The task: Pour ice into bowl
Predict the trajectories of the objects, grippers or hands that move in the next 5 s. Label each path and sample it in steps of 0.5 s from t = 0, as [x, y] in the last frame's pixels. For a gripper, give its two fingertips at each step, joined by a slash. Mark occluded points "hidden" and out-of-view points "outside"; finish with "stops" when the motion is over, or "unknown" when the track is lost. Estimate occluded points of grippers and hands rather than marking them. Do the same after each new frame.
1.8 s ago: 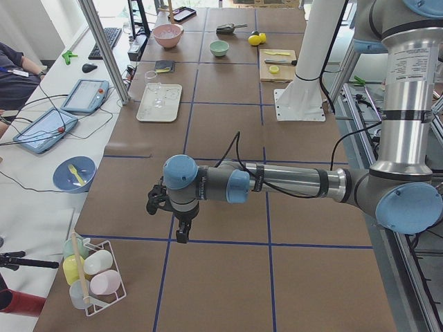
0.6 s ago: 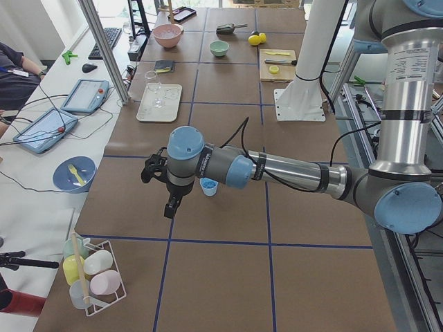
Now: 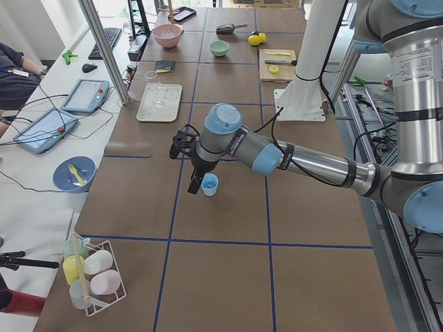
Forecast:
green bowl: [219, 48] [219, 48] [219, 48] [220, 49] [220, 49] [220, 49] [216, 47] [213, 50] [211, 65] [210, 85] [210, 102]
robot's left gripper: [190, 192]/[198, 170] [208, 191]/[213, 170] [210, 192]/[213, 172] [210, 191]/[213, 171] [210, 191]/[214, 170] [213, 189]/[215, 169] [223, 183]/[223, 165] [232, 183]/[232, 166] [234, 189]/[232, 172] [226, 195]/[226, 177] [223, 191]/[224, 174]
robot's right gripper: [216, 8]/[217, 3] [213, 22]/[215, 17] [218, 39]/[219, 34] [222, 47]/[222, 41] [222, 49]/[223, 44] [222, 47]/[222, 47] [221, 45]/[221, 45] [215, 48]/[215, 48] [217, 65]/[217, 64] [217, 85]/[218, 84] [215, 101]/[216, 101]

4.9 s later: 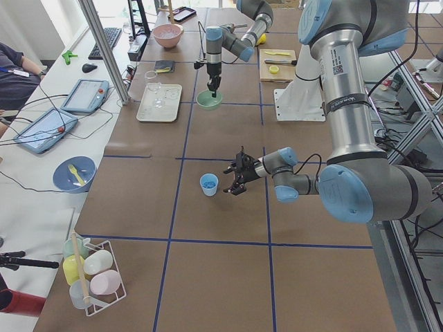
light blue cup: [209, 185] [209, 185] [209, 185] [209, 185] [209, 185] [209, 185] [208, 184] [207, 184] [206, 184] [199, 170] [194, 156]
green bowl: [209, 100] [211, 109] [213, 118] stops
robot's left gripper: [224, 191]/[224, 174] [223, 193]/[223, 176] [221, 194]/[222, 177] [219, 194]/[220, 178] [216, 195]/[217, 179] [211, 196]/[212, 180] [208, 197]/[209, 181] [207, 198]/[207, 182] [204, 195]/[204, 180] [193, 181]/[195, 170] [187, 164]/[191, 155]
robot's right gripper: [215, 97]/[216, 97] [216, 111]/[216, 111] [219, 117]/[221, 113] [217, 116]/[222, 109] [216, 114]/[221, 108] [216, 108]/[222, 102] [212, 95]/[217, 87] [209, 89]/[214, 82] [208, 89]/[213, 81] [208, 88]/[212, 80] [212, 82]/[216, 75]

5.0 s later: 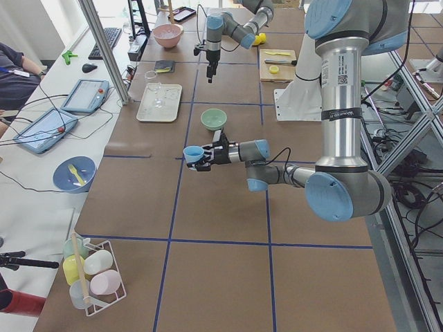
light blue cup: [194, 156] [195, 145] [197, 134] [201, 125] [208, 121] [209, 120] [209, 119] [210, 118] [210, 116] stops
robot's left gripper: [187, 164]/[191, 154] [184, 150]/[188, 142] [185, 136]/[189, 131] [198, 127]/[203, 125] [201, 121]/[206, 123] [202, 118]/[206, 125] [203, 116]/[206, 126] [203, 112]/[206, 124] [203, 110]/[206, 122] [203, 107]/[206, 119] [204, 106]/[206, 117]
robot's right gripper: [212, 82]/[216, 75] [219, 73]/[221, 67] stops

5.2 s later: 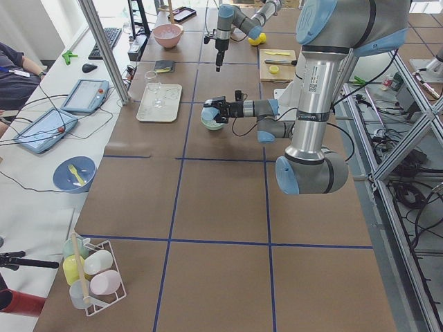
light blue cup: [210, 113] [212, 112] [213, 111] [214, 110] [214, 120] [215, 139] [215, 158] [214, 173] [214, 178] [213, 182] [213, 185]
robot's left gripper: [204, 107]/[206, 117] [204, 112]/[208, 117] [206, 112]/[211, 112] [207, 114]/[211, 108] [207, 126]/[211, 118] [208, 152]/[212, 143] [209, 172]/[212, 161] [208, 183]/[211, 171] [208, 190]/[210, 178] [207, 192]/[210, 180] [208, 194]/[212, 178]
robot's right gripper: [219, 72]/[222, 66] [219, 72]/[221, 66] [219, 72]/[221, 66] [220, 72]/[222, 67] [220, 73]/[223, 68] [222, 75]/[225, 70] [222, 79]/[225, 74] [221, 81]/[224, 76] [221, 82]/[225, 77] [224, 84]/[227, 79] [225, 89]/[228, 83]

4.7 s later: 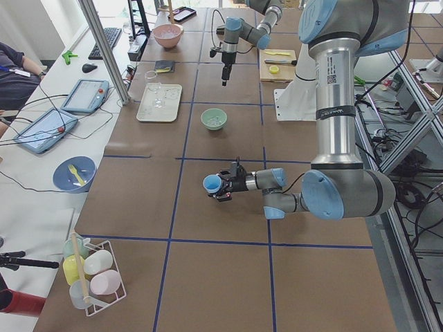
green bowl: [214, 120] [214, 120] [214, 120] [214, 120] [214, 120] [214, 120] [214, 120] [214, 120] [214, 120] [213, 117] [212, 109]
robot's left gripper: [208, 193]/[210, 180] [208, 193]/[212, 177] [210, 194]/[214, 178] [212, 197]/[216, 180] [214, 194]/[219, 178] [209, 190]/[214, 174] [207, 189]/[212, 173] [202, 185]/[208, 168] [198, 182]/[205, 166] [197, 182]/[204, 166] [188, 185]/[197, 169]
robot's right gripper: [225, 86]/[228, 81] [223, 92]/[226, 86] [221, 97]/[225, 91] [222, 100]/[225, 93] [222, 102]/[226, 95] [222, 106]/[225, 99] [219, 109]/[223, 101] [215, 115]/[219, 107] [214, 118]/[218, 110] [215, 116]/[216, 115] [215, 111]/[215, 110]

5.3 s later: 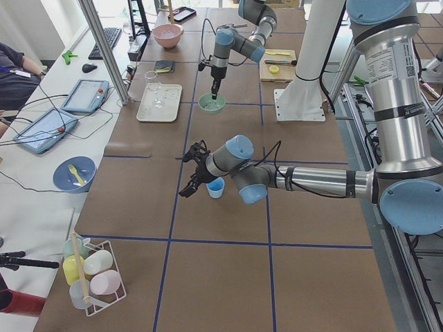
green bowl: [212, 104] [212, 74] [212, 55] [214, 44] [222, 43] stops
robot's left gripper: [181, 193]/[192, 179] [178, 213]/[191, 198] [172, 225]/[187, 208] [179, 231]/[192, 211] [179, 231]/[192, 211] [179, 231]/[192, 210] [178, 231]/[191, 210] [179, 232]/[192, 211] [180, 238]/[192, 216] [186, 247]/[195, 223] [193, 246]/[200, 221]
robot's right gripper: [215, 99]/[215, 99] [214, 68]/[214, 68] [212, 48]/[212, 48] [215, 40]/[215, 40] [225, 39]/[225, 38] [226, 39]/[226, 39] [222, 35]/[223, 30] [221, 19]/[221, 11] [225, 8]/[224, 3] stops

